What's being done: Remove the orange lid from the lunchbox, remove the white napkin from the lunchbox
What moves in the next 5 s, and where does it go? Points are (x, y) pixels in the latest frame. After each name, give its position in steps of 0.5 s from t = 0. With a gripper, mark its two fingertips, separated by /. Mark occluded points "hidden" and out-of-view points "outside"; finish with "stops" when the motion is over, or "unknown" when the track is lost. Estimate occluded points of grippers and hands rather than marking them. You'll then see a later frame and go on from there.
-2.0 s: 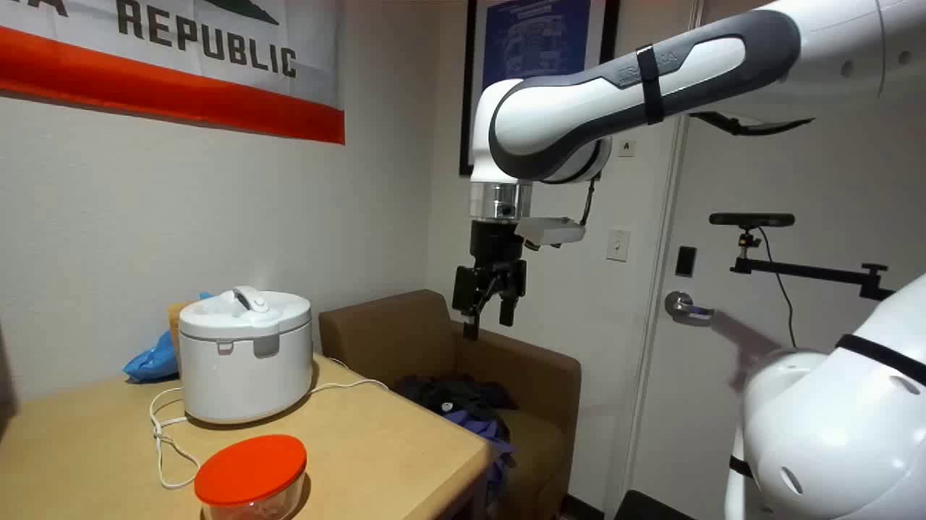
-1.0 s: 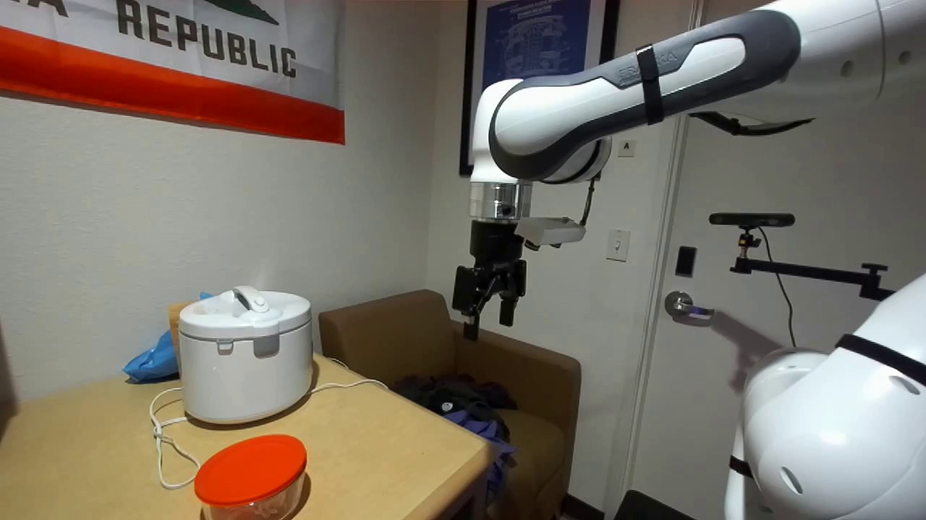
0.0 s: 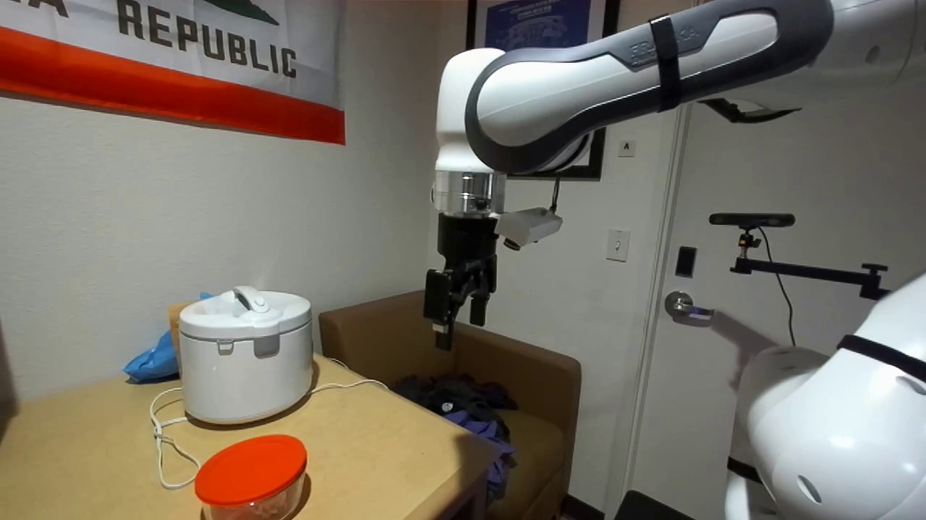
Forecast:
gripper: (474, 324)/(444, 346) (443, 308)/(423, 342) (434, 320)/(412, 352) (328, 397)/(303, 451) (266, 431)/(237, 499) (219, 462)/outside (124, 497)/outside (88, 502)/outside outside outside (99, 511)/outside

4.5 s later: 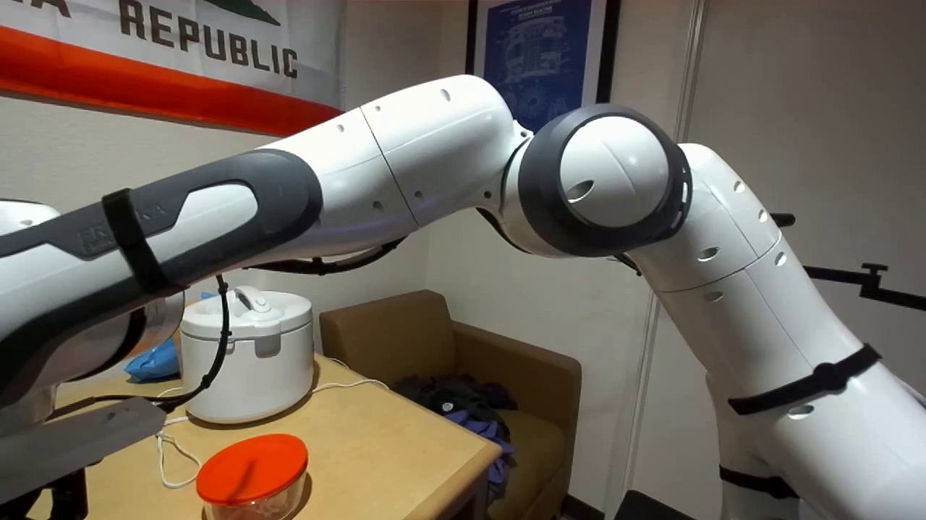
gripper: outside (104, 505)/outside (188, 451)/(97, 497) (206, 458)/(117, 509) (231, 461)/(159, 513) (254, 452)/(191, 498) (257, 467)/(197, 514) (245, 480)/(212, 507) (219, 488)/(216, 490) (218, 478)/(212, 483) (234, 465)/(207, 485)

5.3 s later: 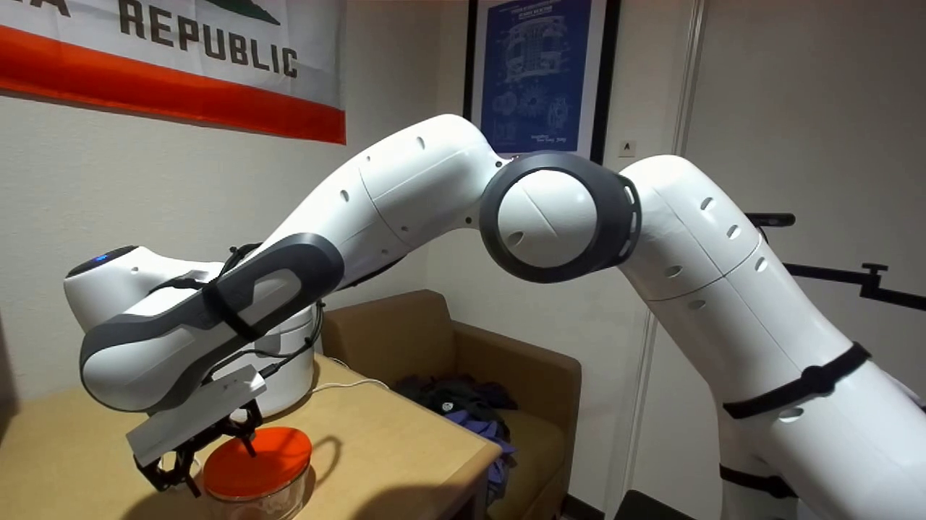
orange lid: (258, 464) (260, 461) (263, 458) (265, 456) (273, 451) (276, 449) (278, 447) (279, 446) (279, 446) (283, 441) (282, 436)
gripper: (248, 454)/(199, 490) (256, 460)/(219, 487) (267, 454)/(217, 491) (269, 454)/(214, 494) (260, 464)/(225, 490) (264, 446)/(209, 483) (272, 457)/(242, 477) (291, 450)/(246, 480) (292, 453)/(241, 488) (287, 469)/(261, 488) (290, 460)/(274, 472)

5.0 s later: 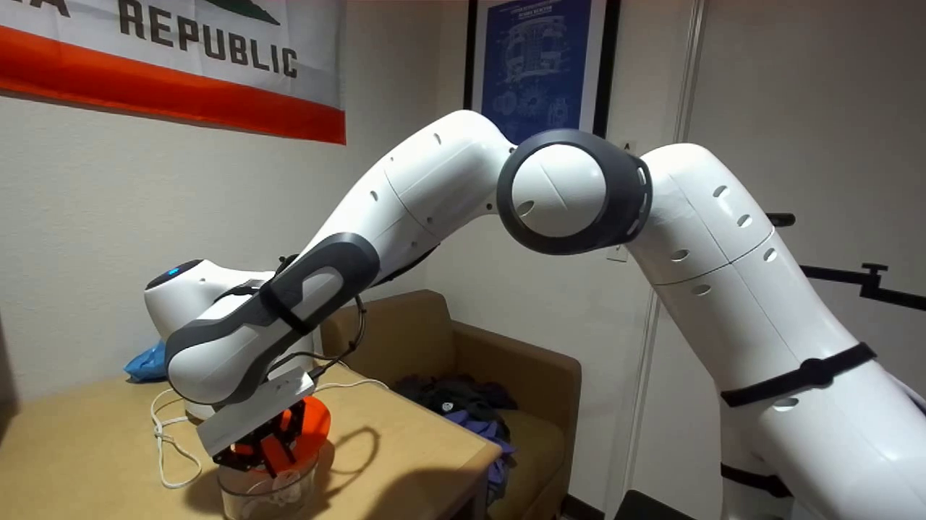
orange lid: (282, 436) (285, 436) (285, 436) (285, 436) (285, 435) (285, 435) (294, 429) (298, 424) (322, 403) (362, 405) (378, 429)
gripper: (290, 460)/(274, 472) (304, 430)/(262, 465) (306, 425)/(260, 469) (312, 422)/(272, 469) (305, 428)/(267, 478) (297, 431)/(261, 479) (294, 443)/(279, 463) (291, 425)/(286, 431) (313, 400)/(307, 405) (355, 402)/(350, 407) (369, 422)/(364, 427)

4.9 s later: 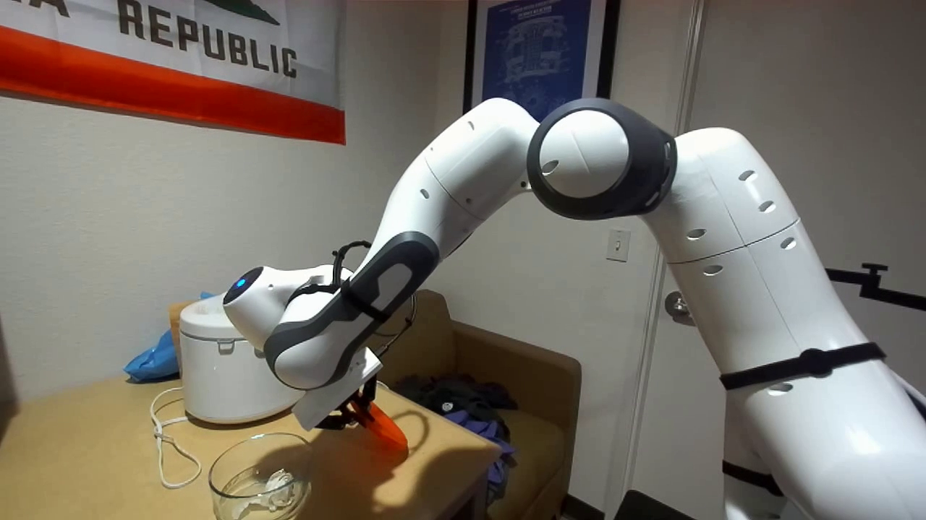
orange lid: (378, 426) (379, 445) (379, 451) stops
gripper: (369, 419)/(365, 424) (371, 441)/(359, 452) (370, 418)/(334, 449) (338, 392)/(287, 429) (297, 395)/(238, 431) (288, 405)/(228, 442) (295, 415)/(237, 450) (295, 425)/(237, 458) (291, 444)/(233, 477) (296, 457)/(239, 489) (295, 462)/(238, 493)

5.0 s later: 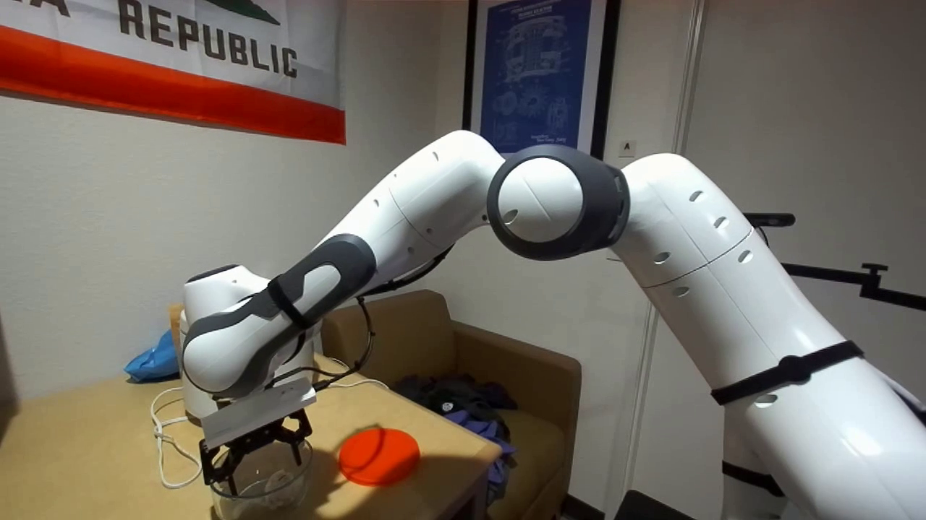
white napkin: (272, 491) (272, 491) (272, 491) (272, 491) (272, 491) (272, 491) (272, 483) (271, 472) (271, 462) (298, 426) (328, 398)
gripper: (295, 462)/(238, 493) (299, 457)/(244, 486) (296, 463)/(240, 491) (293, 467)/(236, 496) (293, 466)/(237, 495) (290, 475)/(251, 496) (291, 485)/(262, 501) (283, 484)/(271, 491) (279, 455)/(266, 461) (298, 423)/(286, 428) (339, 395)/(328, 398)

